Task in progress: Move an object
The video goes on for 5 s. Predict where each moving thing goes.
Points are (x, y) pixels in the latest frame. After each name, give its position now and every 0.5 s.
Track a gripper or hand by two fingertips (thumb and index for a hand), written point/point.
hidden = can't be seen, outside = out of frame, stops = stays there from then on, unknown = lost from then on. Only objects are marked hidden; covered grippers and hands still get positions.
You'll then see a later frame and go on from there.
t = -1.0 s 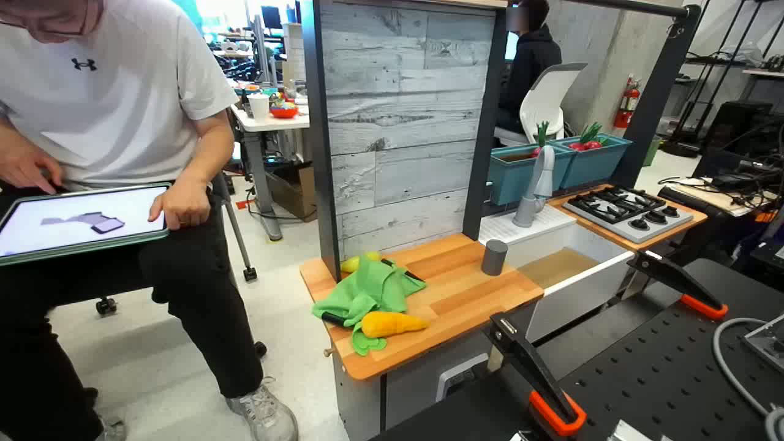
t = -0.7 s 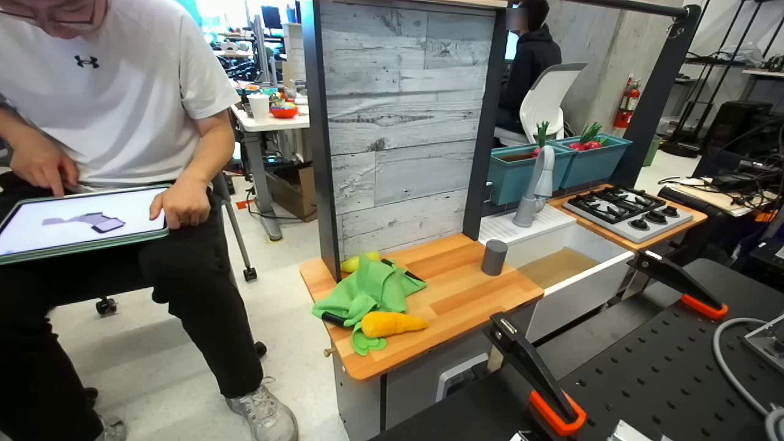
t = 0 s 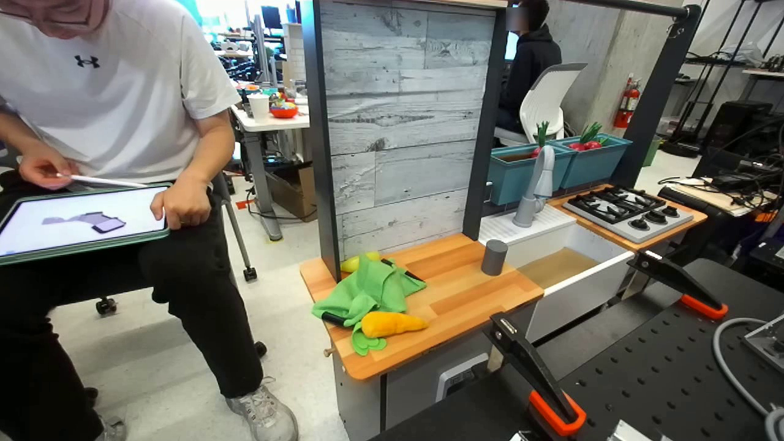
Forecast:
human hand on the left: (70, 174)/(64, 183) (30, 149)/(59, 163) (27, 198)/(42, 212) (25, 201)/(41, 215) (45, 183)/(60, 198) (67, 164)/(82, 179) (57, 164)/(70, 183) (39, 169)/(50, 192) (22, 174)/(30, 201) (38, 192)/(60, 207) (27, 191)/(41, 201)
human hand on the right: (158, 218)/(173, 228) (121, 140)/(130, 157) (88, 17)/(66, 34) (116, 24)/(89, 41) (119, 26)/(93, 44) (120, 27)/(95, 46) stops
gripper: outside (757, 22)/(705, 22) (682, 94)/(624, 99) (639, 123)/(586, 127) (633, 129)/(581, 133) (635, 134)/(582, 139) (633, 145)/(578, 150) (621, 150)/(569, 155) (608, 154)/(560, 157) (596, 159)/(550, 161) (580, 167)/(545, 167)

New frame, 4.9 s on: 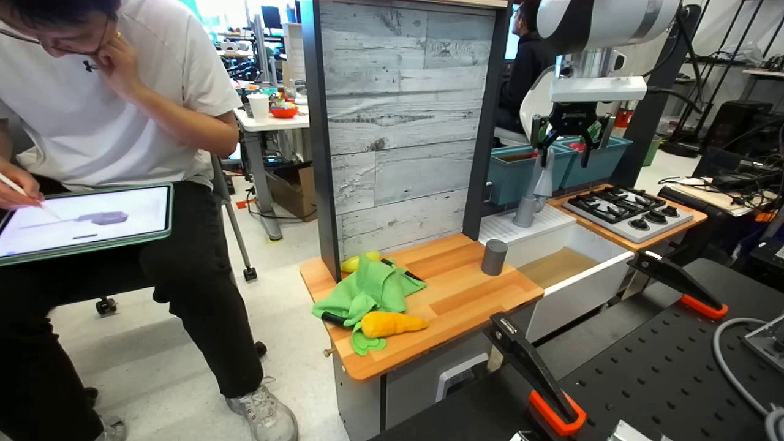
human hand on the left: (27, 191)/(40, 201) (28, 188)/(42, 199) (30, 178)/(44, 184) (88, 167)/(110, 178) (76, 165)/(92, 177) (27, 178)/(50, 194) (28, 189)/(61, 206) (33, 191)/(65, 207) (38, 190)/(69, 206) (36, 187)/(67, 198) (36, 188)/(65, 195)
gripper: (583, 166)/(545, 166) (559, 169)/(546, 168) (554, 169)/(544, 168) (547, 169)/(536, 167) (544, 167)/(534, 166) (543, 167)/(532, 165) (542, 167)/(532, 165) (535, 169)/(521, 167) (520, 185)/(487, 176) (521, 185)/(485, 175) (527, 185)/(489, 175)

